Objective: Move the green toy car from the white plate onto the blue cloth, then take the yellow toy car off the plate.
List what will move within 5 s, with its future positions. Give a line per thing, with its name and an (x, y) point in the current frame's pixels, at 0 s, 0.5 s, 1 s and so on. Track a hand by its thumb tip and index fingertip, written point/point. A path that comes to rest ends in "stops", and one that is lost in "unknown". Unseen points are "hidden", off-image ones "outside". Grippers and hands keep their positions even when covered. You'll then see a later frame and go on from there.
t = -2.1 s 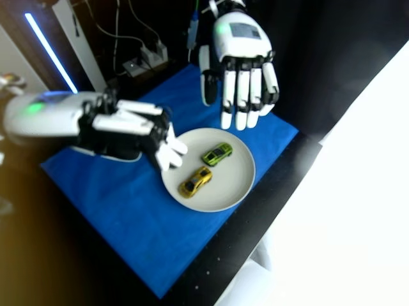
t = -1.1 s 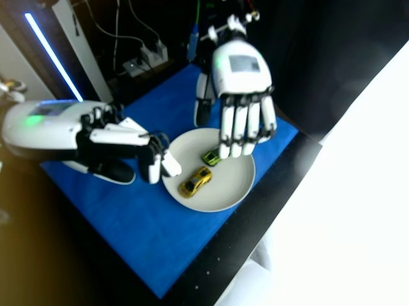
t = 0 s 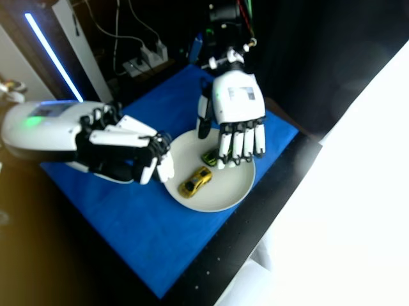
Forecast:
green toy car: (217, 154) (217, 154) (217, 154) (217, 154) (216, 154) (215, 154) (216, 142) (205, 118) (190, 93) (177, 91) (165, 99)
left robot hand: (131, 177)/(142, 183) (131, 177)/(143, 184) (131, 177)/(143, 183) (130, 177)/(142, 183) (130, 177)/(142, 184) (130, 177)/(142, 185) (128, 179)/(135, 188) (128, 181)/(134, 190) (128, 180)/(134, 189) (132, 179)/(138, 191) (133, 179)/(139, 191)
right robot hand: (202, 137)/(221, 168) (203, 142)/(223, 171) (204, 144)/(224, 172) (204, 145)/(222, 173) (206, 146)/(222, 170) (209, 148)/(222, 165) (210, 138)/(222, 152) (199, 114)/(208, 124) (181, 87)/(185, 94) (170, 84)/(178, 96) (167, 82)/(188, 106)

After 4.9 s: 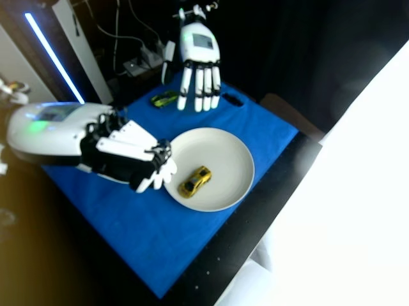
left robot hand: (132, 179)/(138, 191) (135, 178)/(142, 192) (152, 192)/(161, 211) (169, 201)/(186, 224) (174, 196)/(196, 219) (176, 188)/(201, 209) (178, 180)/(207, 200) (178, 181)/(203, 200) (179, 186)/(203, 205) (179, 189)/(203, 208) (181, 190)/(205, 209)
right robot hand: (164, 84)/(181, 109) (179, 74)/(217, 93) (189, 72)/(224, 86) (190, 76)/(220, 89) (189, 78)/(218, 91) stops

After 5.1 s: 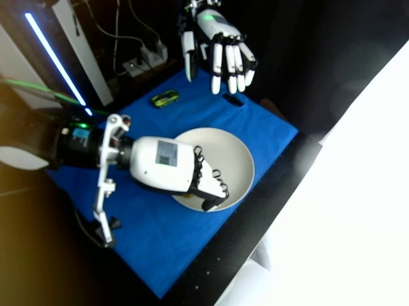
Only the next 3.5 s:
yellow toy car: (196, 182) (194, 183) (192, 186) (192, 184) hidden (162, 181) hidden hidden
left robot hand: (181, 190)/(205, 209) (181, 192)/(204, 211) (180, 193)/(193, 212) (180, 189)/(189, 208) (154, 183)/(151, 199) (119, 174)/(111, 189) (101, 161)/(97, 175) (101, 159)/(118, 172)

